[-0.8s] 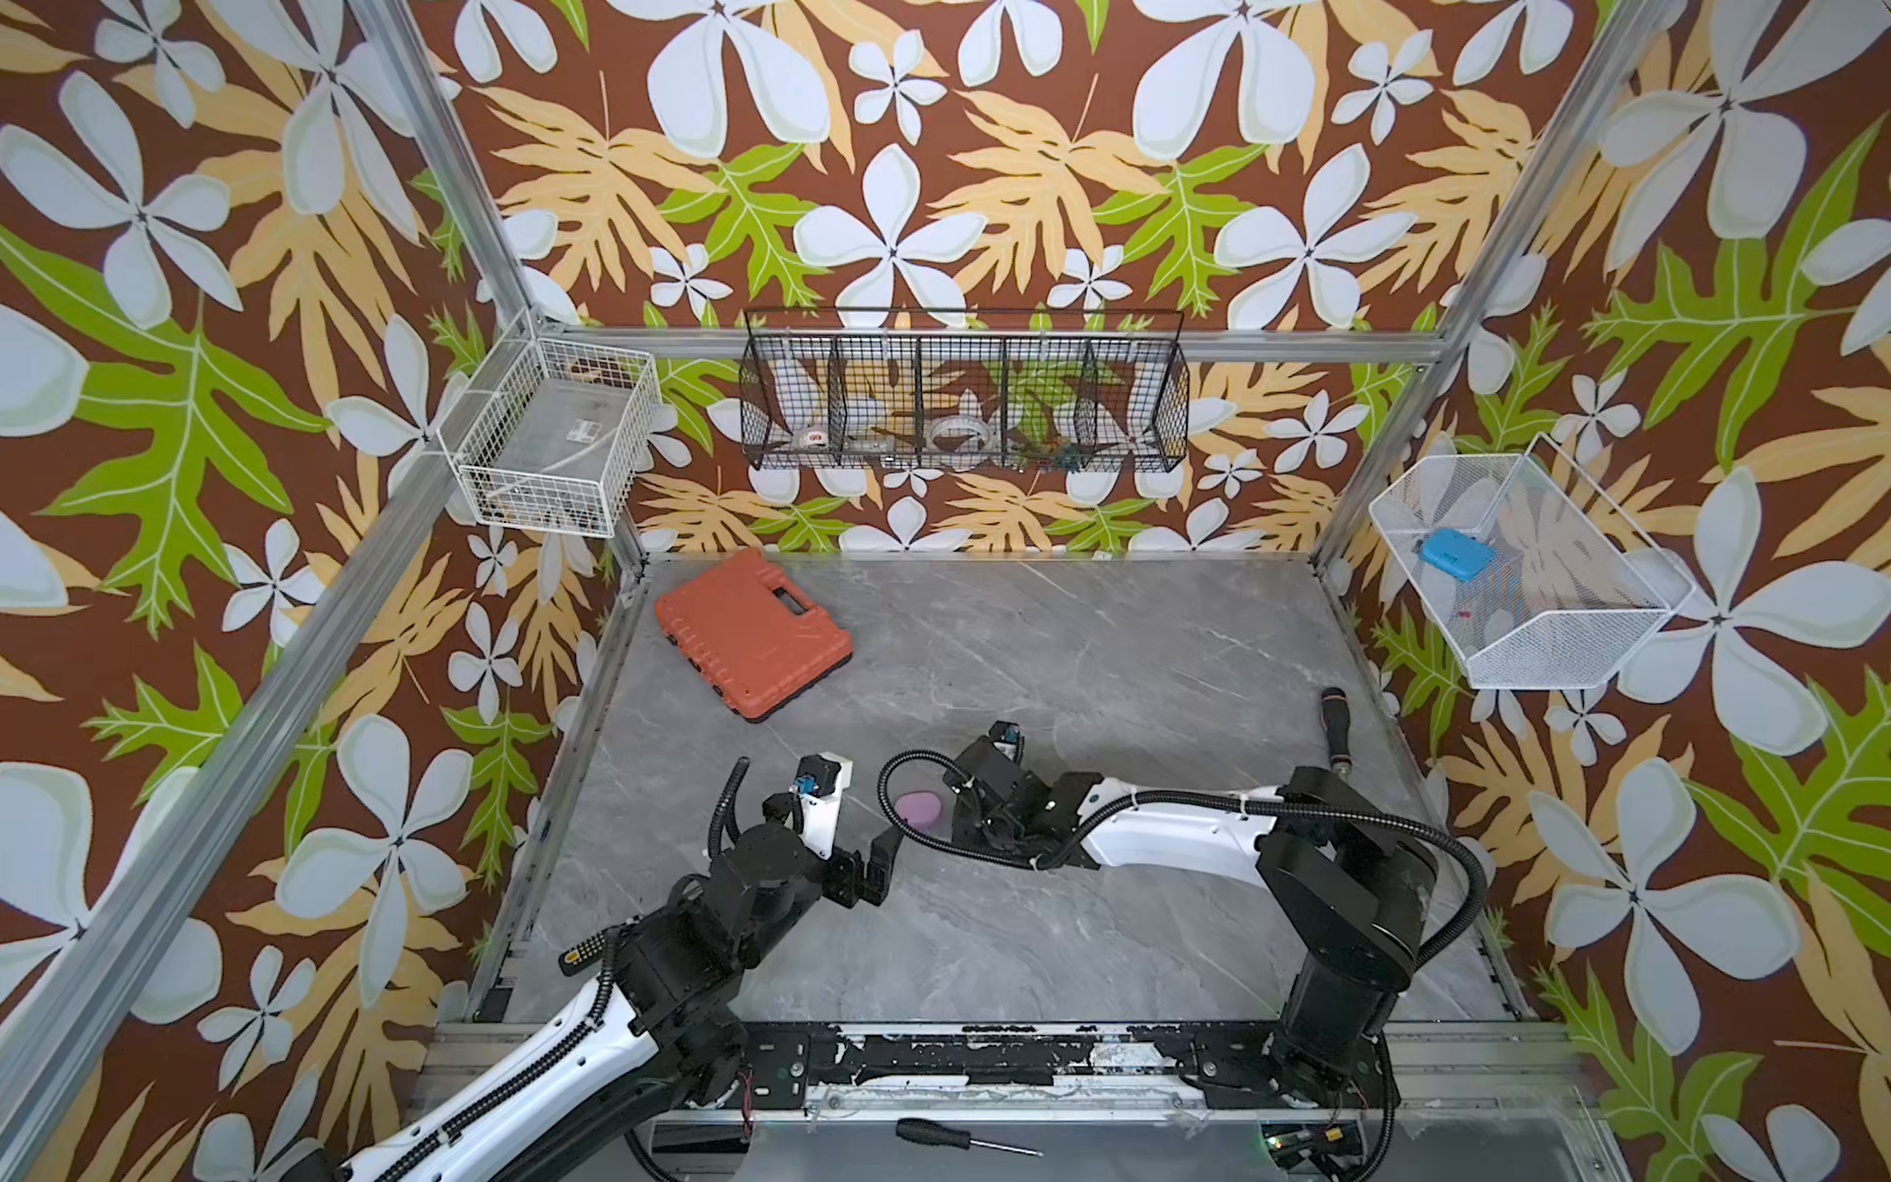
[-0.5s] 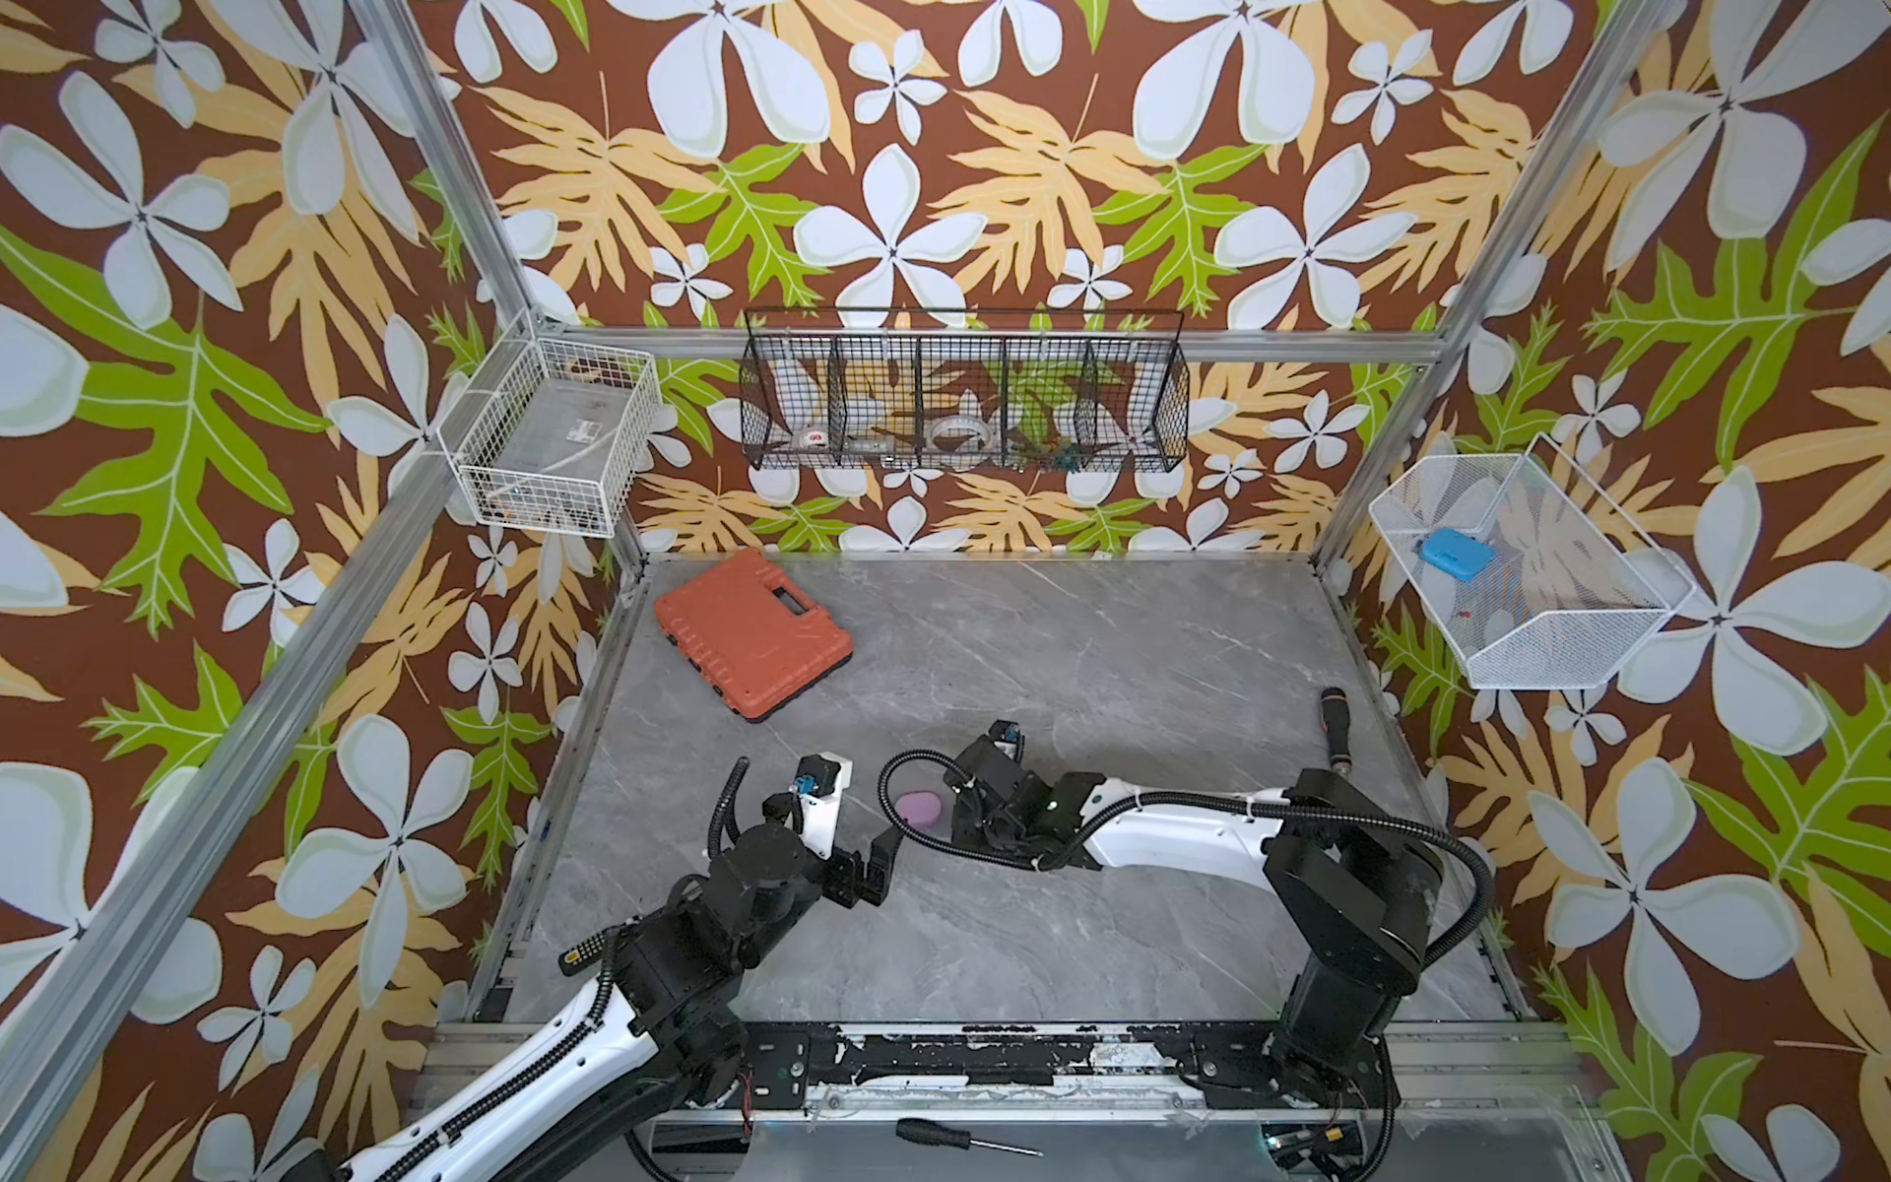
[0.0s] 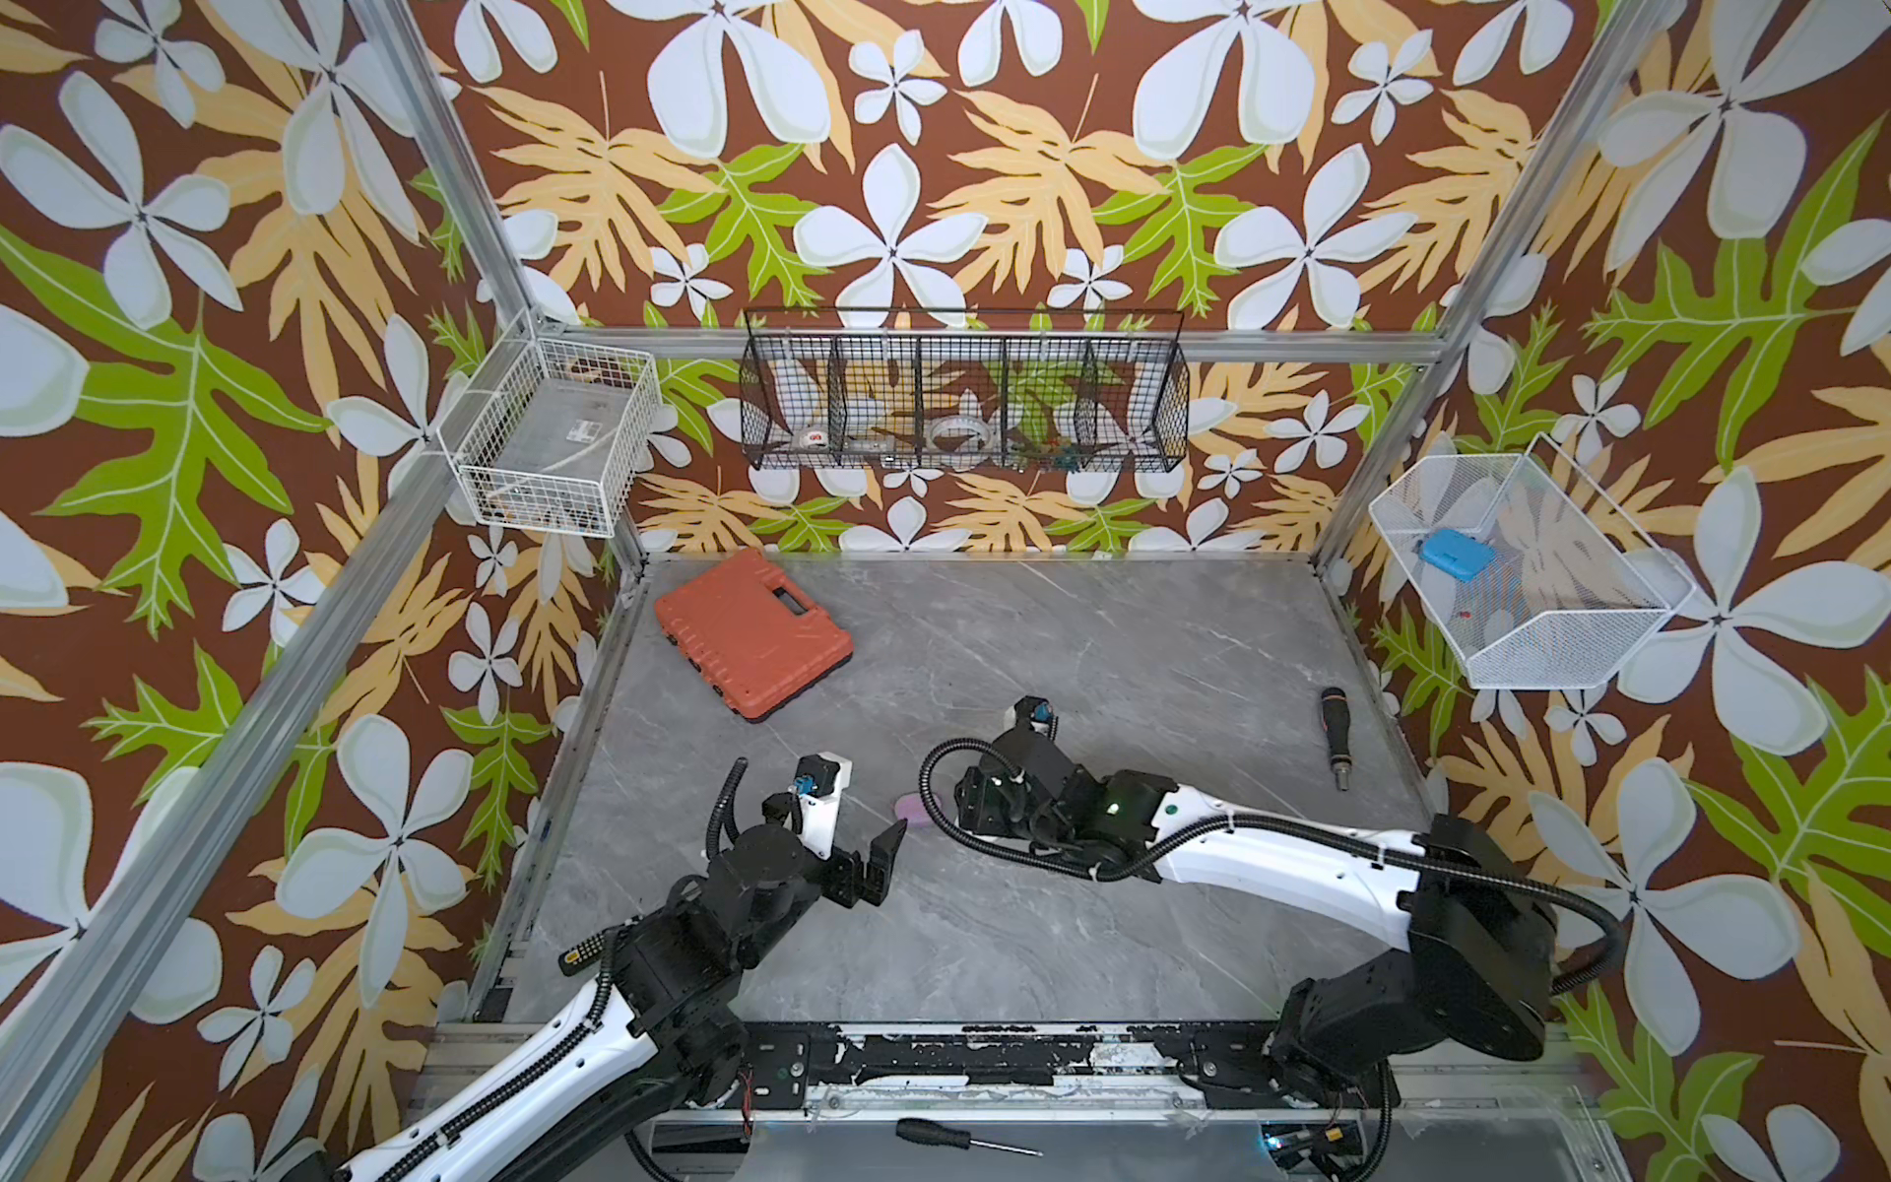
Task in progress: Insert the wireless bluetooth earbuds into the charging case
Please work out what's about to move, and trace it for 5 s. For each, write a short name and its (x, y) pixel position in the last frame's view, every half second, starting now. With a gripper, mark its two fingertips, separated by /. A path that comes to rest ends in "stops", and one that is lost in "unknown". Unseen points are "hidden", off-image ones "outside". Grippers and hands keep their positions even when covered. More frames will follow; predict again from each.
robot's left gripper: (830, 791)/(904, 824) (826, 788)/(900, 820) (820, 798)/(895, 807) (805, 836)/(873, 819) stops
robot's right gripper: (957, 791)/(1008, 798) (996, 767)/(1067, 771) (971, 779)/(1035, 757) (963, 763)/(1022, 739) (950, 766)/(1007, 745) (938, 783)/(992, 765) (936, 796)/(988, 780) (932, 801)/(982, 785) (930, 811)/(980, 794) (926, 818)/(976, 797) (956, 781)/(1008, 749)

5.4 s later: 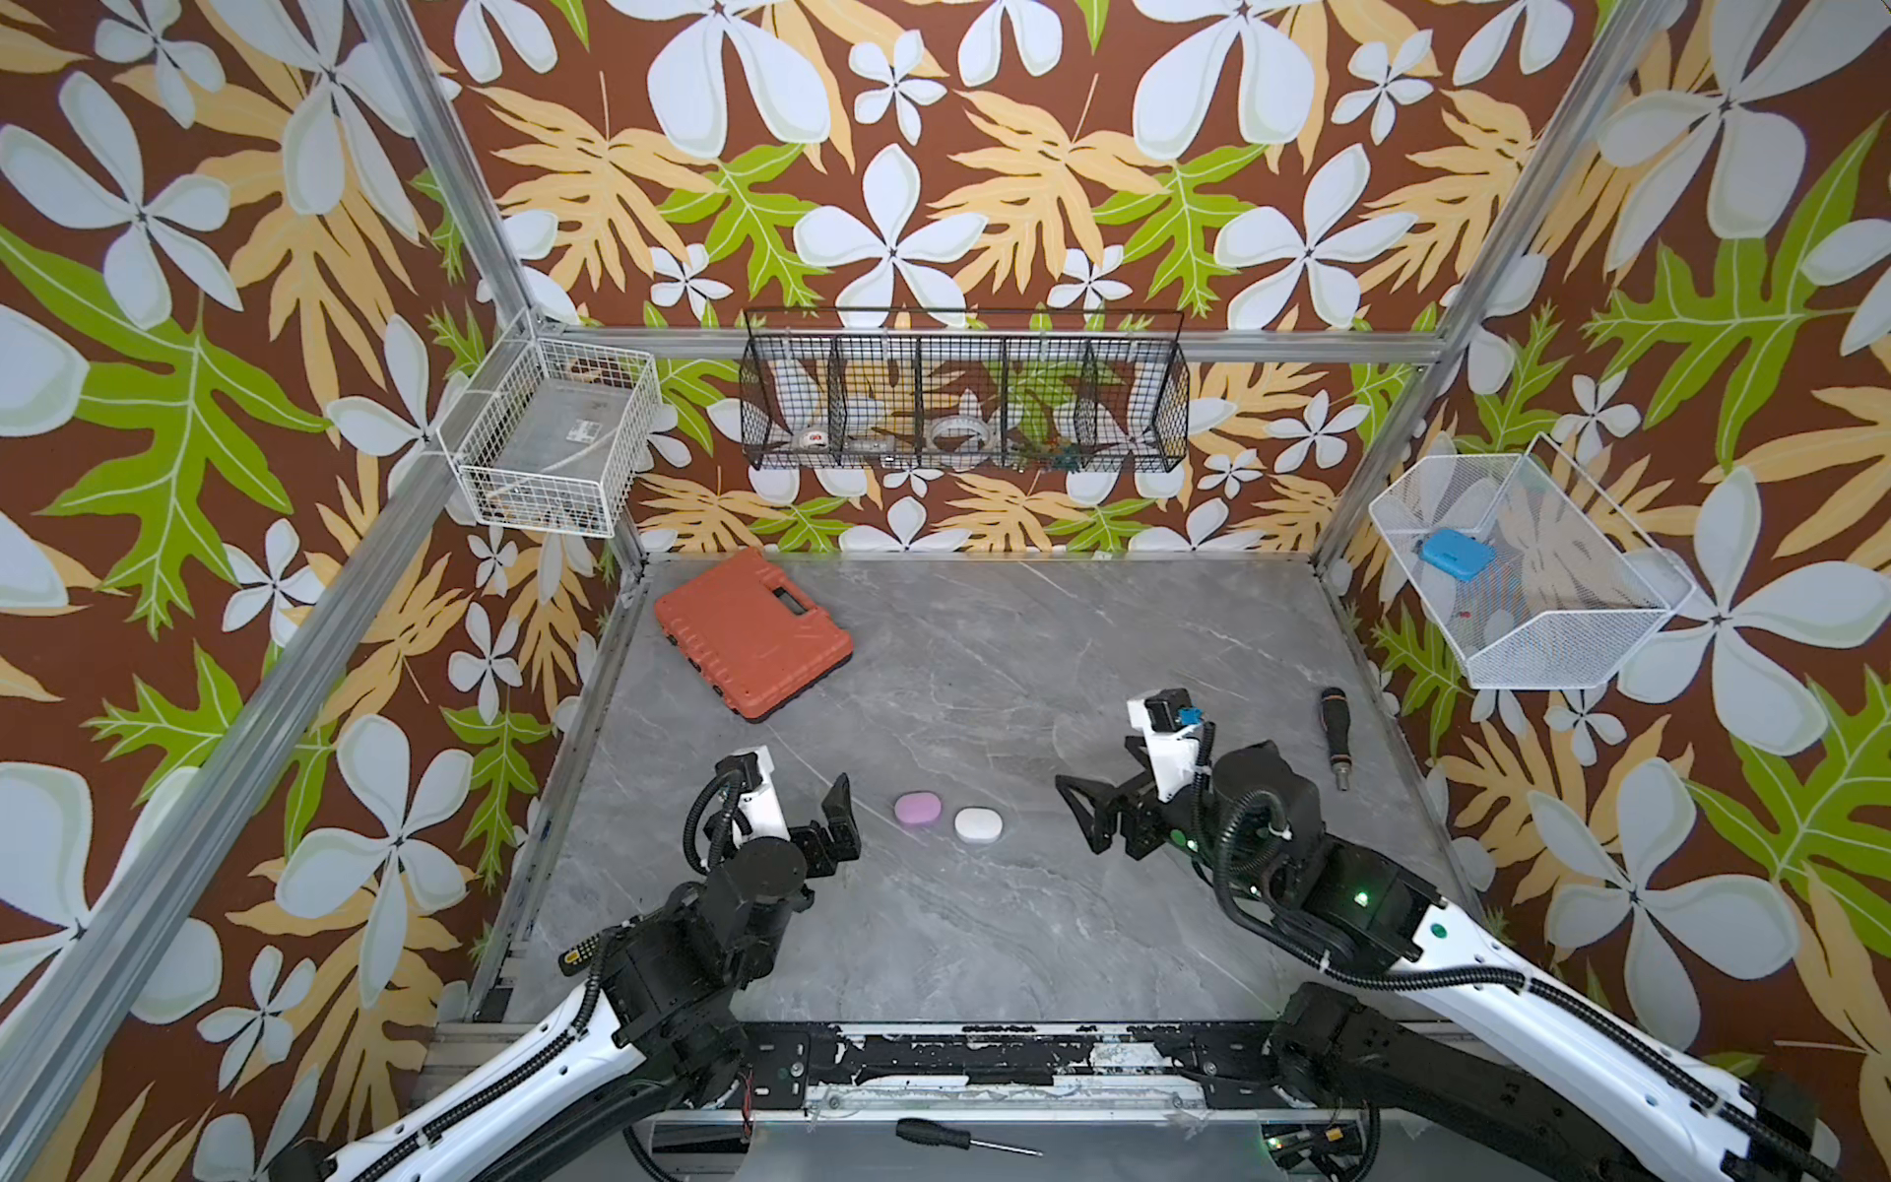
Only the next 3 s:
robot's left gripper: (762, 789)/(844, 779) (674, 756)/(760, 728) (676, 750)/(756, 726) (684, 734)/(762, 713) (700, 726)/(777, 713) stops
robot's right gripper: (1057, 779)/(1122, 745) (1166, 757)/(1254, 754) (1199, 759)/(1290, 771) (1201, 756)/(1292, 770) (1240, 751)/(1326, 778) (1268, 733)/(1348, 764) (1240, 711)/(1318, 730)

